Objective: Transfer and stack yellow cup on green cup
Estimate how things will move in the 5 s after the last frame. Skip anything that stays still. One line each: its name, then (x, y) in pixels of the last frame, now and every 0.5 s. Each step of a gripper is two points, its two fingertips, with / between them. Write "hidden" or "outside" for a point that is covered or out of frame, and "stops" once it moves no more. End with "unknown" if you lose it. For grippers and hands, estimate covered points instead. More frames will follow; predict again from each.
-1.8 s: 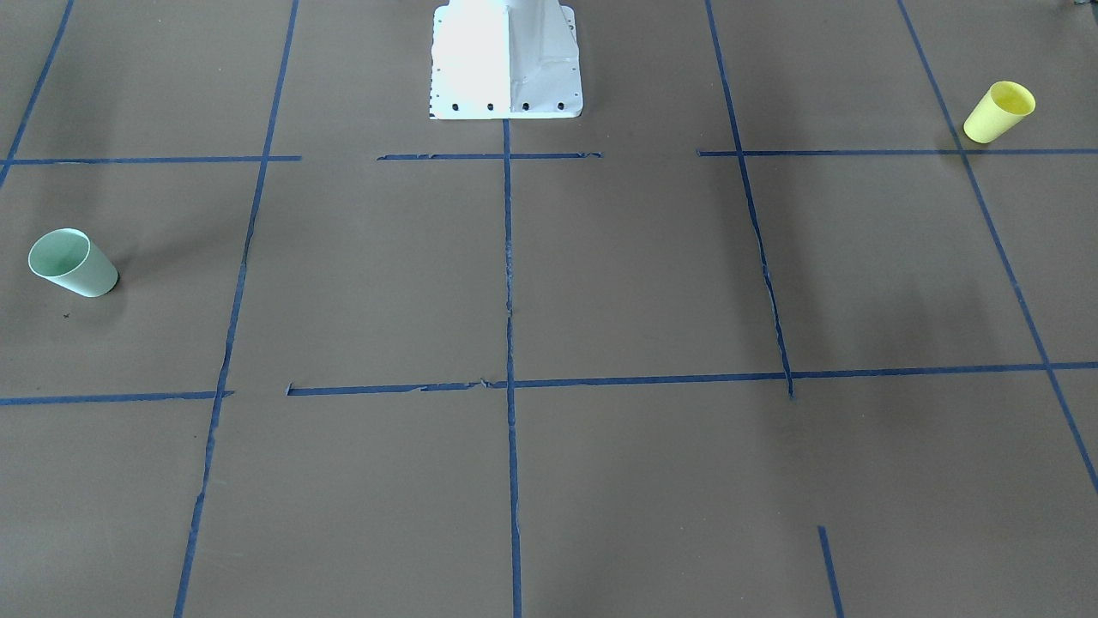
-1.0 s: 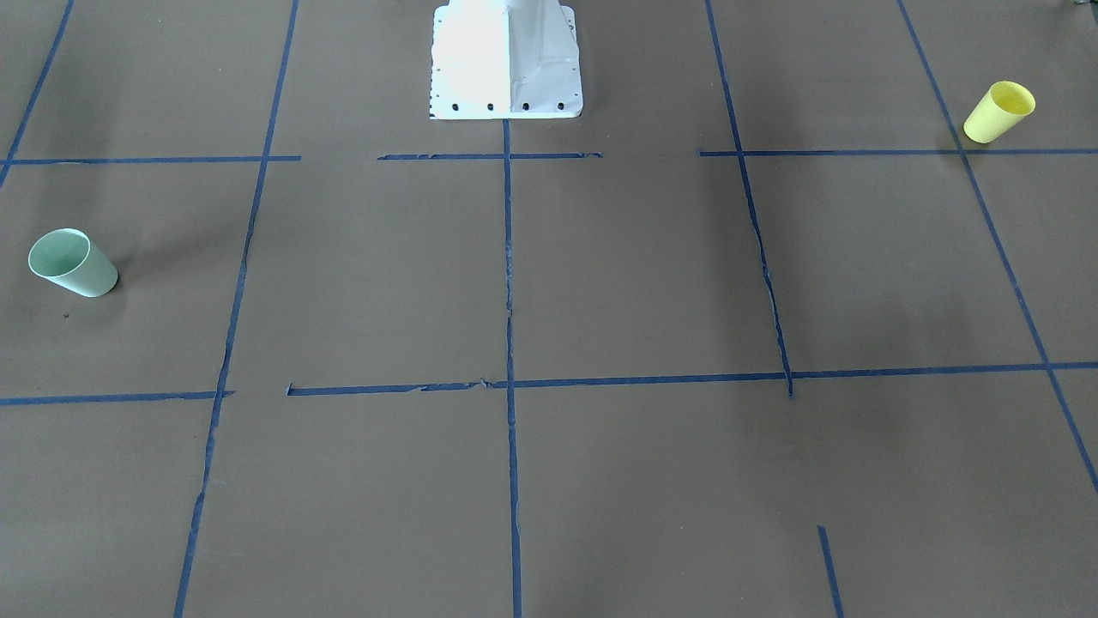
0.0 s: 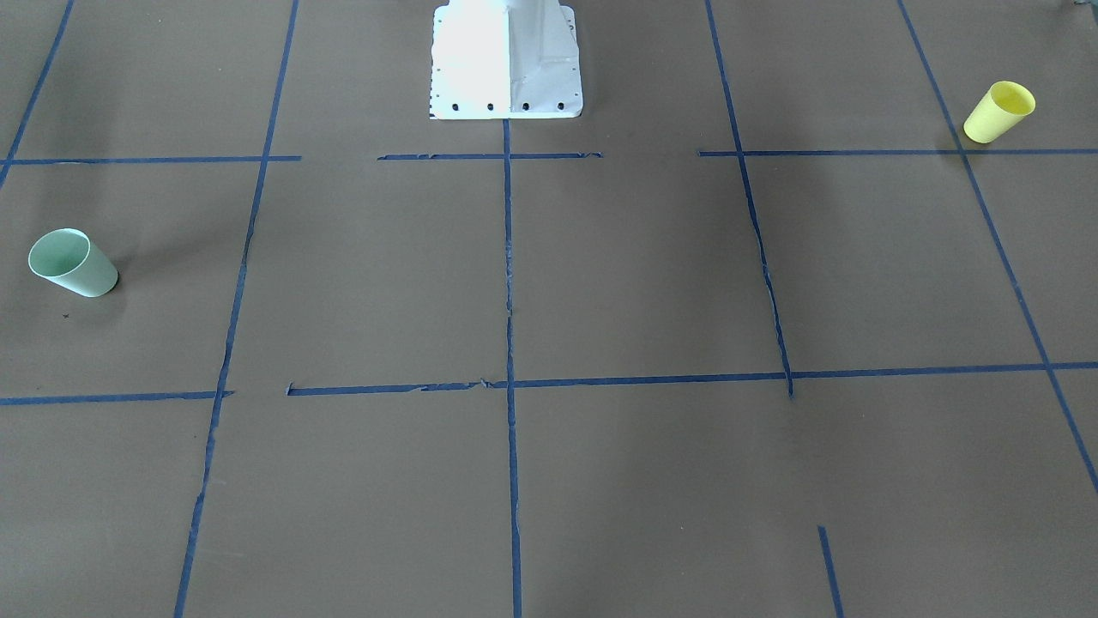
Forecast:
yellow cup: (999, 112) (999, 112) (999, 112) (999, 112) (999, 112) (999, 112) (999, 112) (999, 112) (1001, 112) (1012, 112) (1028, 106)
robot's left gripper: outside/(1034, 189) (1016, 138)/(964, 178) (1004, 93)/(981, 146) (992, 77)/(1004, 122) (983, 96)/(1007, 130) (960, 101)/(976, 137) (953, 94)/(965, 132) (973, 97)/(983, 135) (995, 97)/(1006, 135) (1007, 99)/(1017, 138) (1024, 103)/(1031, 131)

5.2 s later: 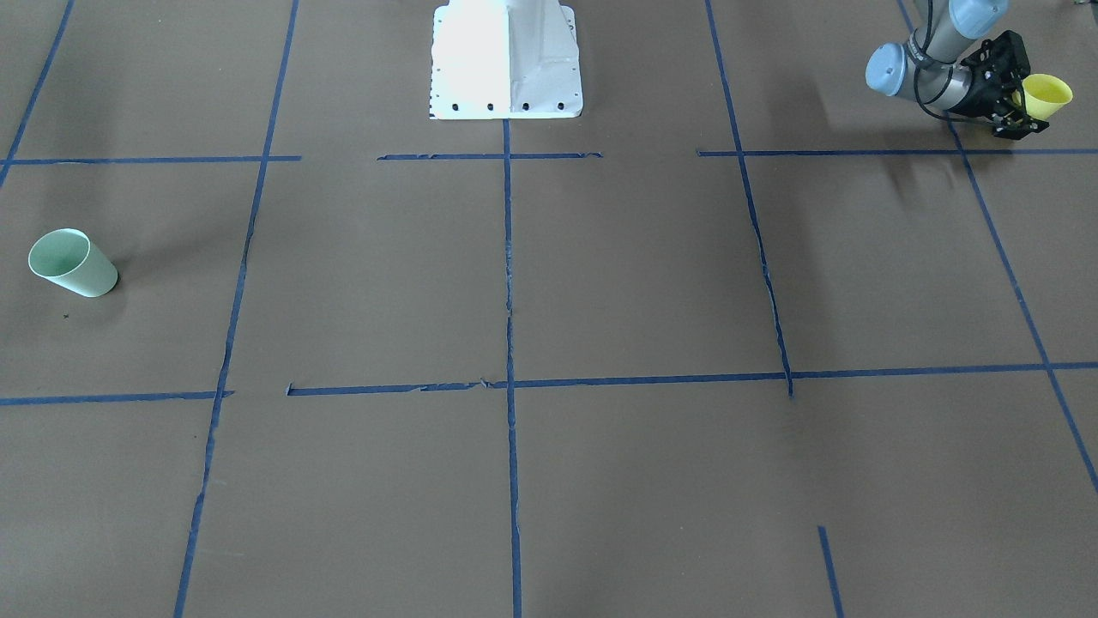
yellow cup: (1035, 103) (1070, 103) (1095, 103) hidden hidden hidden hidden hidden hidden (820, 314) (734, 302)
robot's left gripper: (1036, 99)/(1044, 127) (1072, 95)/(1078, 125) outside outside outside outside outside outside outside (948, 370)/(882, 356) (732, 333)/(668, 325)
robot's right gripper: outside outside outside outside outside outside outside outside outside outside (7, 210)/outside

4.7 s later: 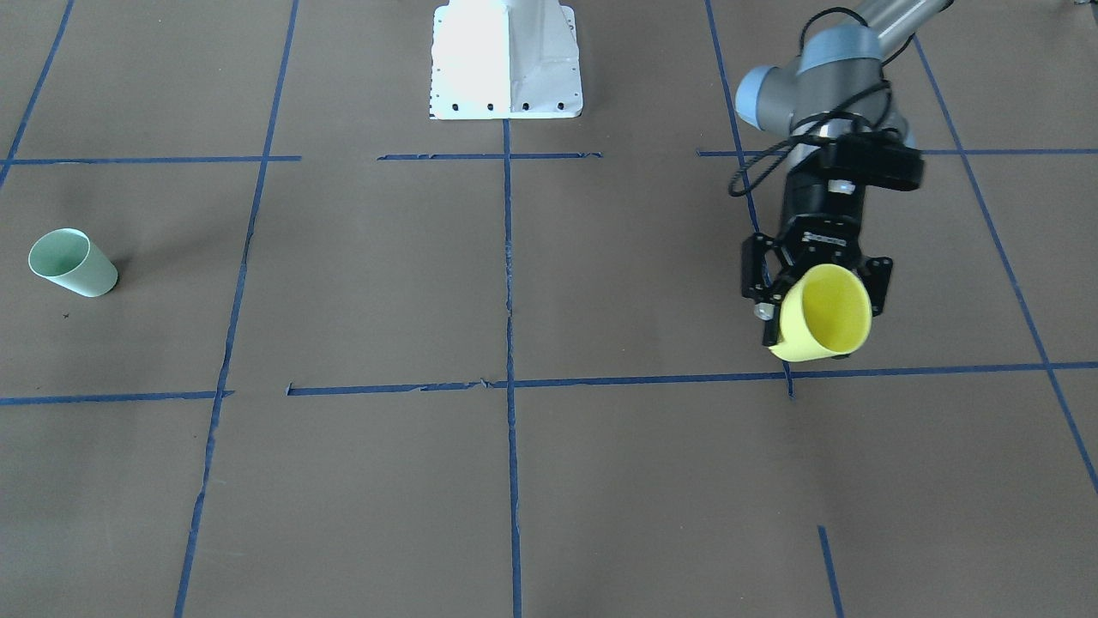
yellow cup: (820, 314) (678, 294) (594, 287) (554, 286) (544, 284) stops
robot's left gripper: (849, 360)/(785, 348) (690, 323)/(627, 318) (614, 331)/(553, 333) (576, 315)/(518, 318) (565, 312)/(507, 314) stops
robot's right gripper: outside (54, 220)/outside (181, 222)/(97, 239) (323, 248)/(236, 254) (472, 283)/(380, 285) (514, 279)/(424, 280) (524, 277)/(441, 280) (532, 270)/(456, 274) (517, 275)/(470, 278) (511, 276)/(479, 278) (501, 275)/(493, 276)

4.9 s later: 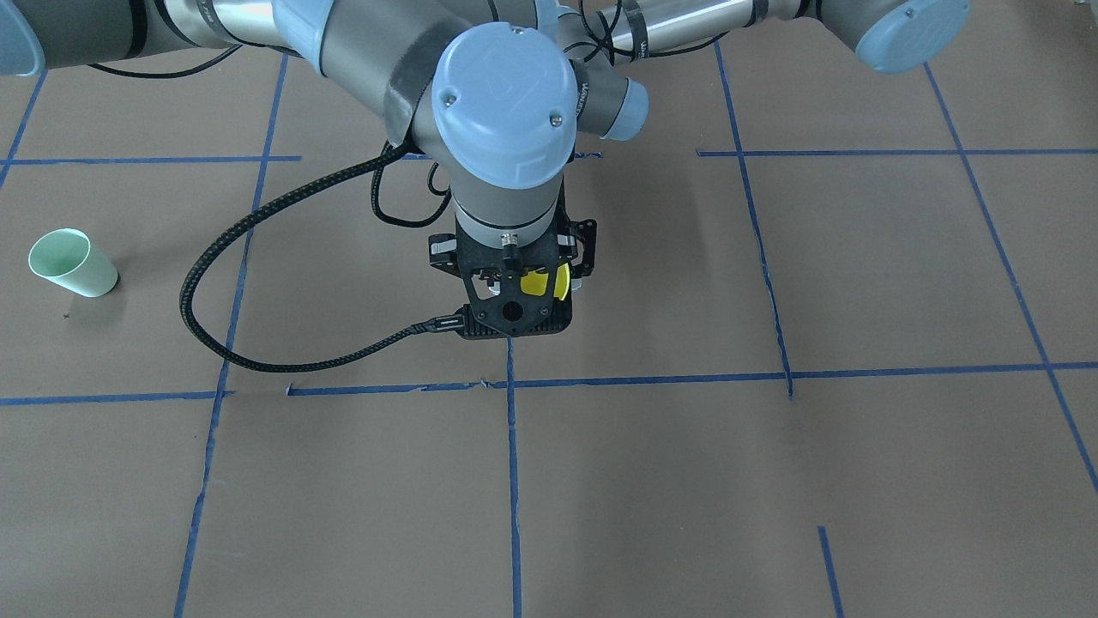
yellow cup: (537, 283) (544, 277) (550, 272) (538, 262) (517, 251) (376, 236) (231, 222) (142, 215) (85, 214) (29, 213) (23, 225)
robot's left gripper: (564, 314)/(507, 316) (565, 314)/(508, 317) (578, 309)/(501, 313) (582, 310)/(506, 314) (587, 309)/(511, 313) (635, 332)/(554, 335) (694, 365)/(613, 362) (764, 356)/(688, 352) (804, 276)/(728, 275) (802, 267)/(727, 268) (800, 266)/(726, 267)
robot's right gripper: (509, 275)/(483, 277) (497, 275)/(495, 276) (501, 266)/(498, 266) (505, 238)/(502, 239) (462, 234)/(459, 234) (320, 246)/(317, 246) (162, 215)/(159, 216) (57, 186)/(54, 186) (7, 181)/(4, 181) outside outside

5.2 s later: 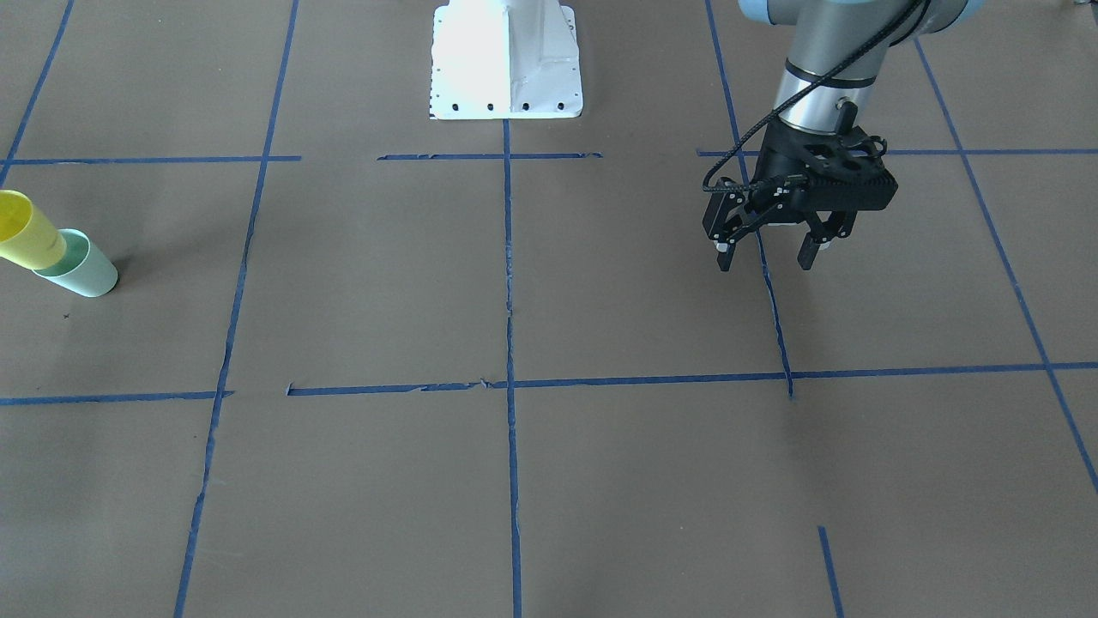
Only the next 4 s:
yellow cup: (22, 230) (38, 242) (54, 253) stops
robot's left gripper: (799, 266)/(725, 267) (798, 266)/(724, 266) (797, 265)/(722, 265) (790, 260)/(716, 256) (856, 263)/(781, 249) (1044, 248)/(968, 229) outside/(1075, 186) outside/(1093, 178) outside

